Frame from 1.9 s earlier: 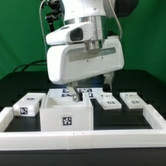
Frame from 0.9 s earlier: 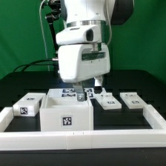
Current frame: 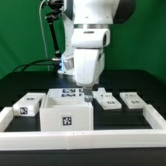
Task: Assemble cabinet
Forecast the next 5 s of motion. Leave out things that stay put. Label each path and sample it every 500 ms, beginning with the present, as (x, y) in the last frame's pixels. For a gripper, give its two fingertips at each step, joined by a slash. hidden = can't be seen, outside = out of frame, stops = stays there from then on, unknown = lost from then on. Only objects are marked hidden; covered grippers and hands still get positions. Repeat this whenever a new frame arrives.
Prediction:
white cabinet body: (67, 113) (67, 113) (67, 113) (67, 113) (67, 113) (68, 113) (68, 112) (74, 113) (92, 115) (115, 119) (126, 119)
gripper: (89, 101)/(93, 92) (77, 96)/(75, 87) (75, 96)/(72, 87) (75, 101)/(72, 90) (76, 110)/(73, 99) (75, 107)/(74, 102) (74, 105)/(74, 104) (77, 105)/(77, 104) (100, 109)/(100, 108) (121, 112)/(121, 112) (131, 112)/(131, 111)

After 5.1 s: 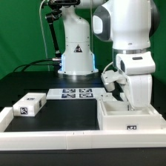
white cabinet door with handle: (133, 101) (133, 101) (133, 101) (133, 101) (133, 101) (133, 101) (133, 101) (133, 101) (133, 101) (133, 98) (130, 91)
gripper: (132, 112)/(132, 111) (132, 112)/(132, 111) (136, 114)/(131, 105) (130, 84)/(125, 77) (128, 85)/(124, 77) (133, 87)/(126, 81) (140, 95)/(133, 88) (137, 99)/(131, 92) (133, 99)/(131, 97) (132, 98)/(132, 97) (128, 86)/(127, 85)

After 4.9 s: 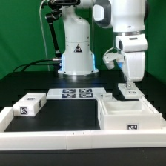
white cabinet door with handle: (130, 91) (127, 90) (125, 90) (127, 91) (128, 92) (127, 93) (127, 92) (127, 95) (127, 97) stops
gripper: (129, 87)/(129, 87) (123, 85)/(122, 84) (123, 86)/(123, 85) (124, 89)/(124, 88) (127, 89)/(127, 88) (125, 88)/(125, 88) (125, 88)/(125, 88) (126, 92)/(125, 91) (125, 94)/(125, 93) (125, 94)/(125, 93) (127, 94)/(126, 93)

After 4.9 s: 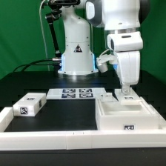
white cabinet body: (126, 119) (127, 119) (129, 118) stops
white cabinet door with handle: (127, 97) (131, 100) (137, 105) (138, 107) (138, 108) stops
gripper: (126, 94)/(125, 93) (129, 96)/(129, 95) (135, 101)/(134, 100) (137, 105)/(136, 104) (136, 104)/(136, 103) (129, 91)/(126, 86) (125, 72)/(121, 67) (119, 71)/(114, 66) (117, 79)/(107, 73) (114, 89)/(105, 81) (111, 98)/(103, 89)

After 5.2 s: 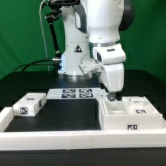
white cabinet door with handle: (108, 101) (108, 101) (109, 101) (108, 99) (106, 91) (105, 87) (106, 88) (108, 91) (109, 94) (109, 96) (110, 99)
gripper: (111, 99)/(103, 89) (110, 101)/(104, 92) (107, 97)/(107, 96) (107, 97)/(107, 96) (106, 85)/(106, 84) (106, 82)/(105, 81) (106, 82)/(106, 81) (107, 86)/(107, 85) (109, 89)/(108, 88) (107, 92)/(107, 91) (107, 93)/(106, 92)

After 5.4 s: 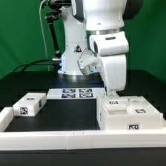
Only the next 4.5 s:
white cabinet door with handle: (112, 101) (116, 109) stops
gripper: (110, 96)/(109, 95) (115, 105)/(114, 104) (114, 105)/(113, 104) (110, 97)/(106, 88) (108, 91)/(106, 82) (107, 91)/(106, 82) (101, 91)/(116, 82) (99, 91)/(121, 83) (98, 92)/(127, 87) (104, 94)/(134, 90)

